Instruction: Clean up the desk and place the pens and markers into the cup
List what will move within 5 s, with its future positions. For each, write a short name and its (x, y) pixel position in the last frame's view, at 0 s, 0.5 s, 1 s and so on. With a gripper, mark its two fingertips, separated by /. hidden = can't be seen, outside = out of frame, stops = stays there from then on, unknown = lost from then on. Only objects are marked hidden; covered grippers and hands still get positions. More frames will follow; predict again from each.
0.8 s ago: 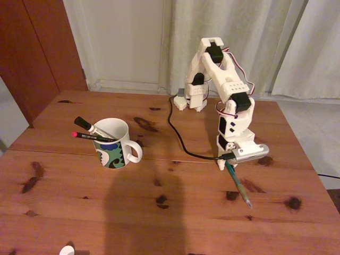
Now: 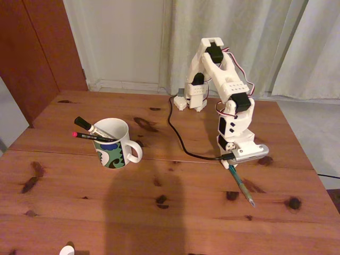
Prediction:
teal and clear pen: (240, 182) (234, 183) (174, 154) (121, 128) (87, 111) (81, 112) (86, 120) (93, 127) (104, 140) stops
gripper: (233, 169)/(231, 169) (228, 170)/(226, 170) (198, 155)/(194, 155) (132, 122)/(129, 121) (102, 112)/(100, 111) (95, 116)/(94, 115) (107, 128)/(105, 126) (110, 131)/(109, 129) (110, 131)/(107, 128) (112, 118)/(112, 118) (162, 116)/(162, 116)

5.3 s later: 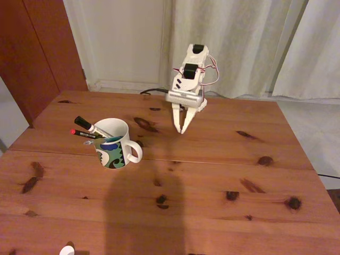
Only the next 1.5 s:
gripper: (180, 133)/(180, 133) (191, 129)/(191, 129) stops

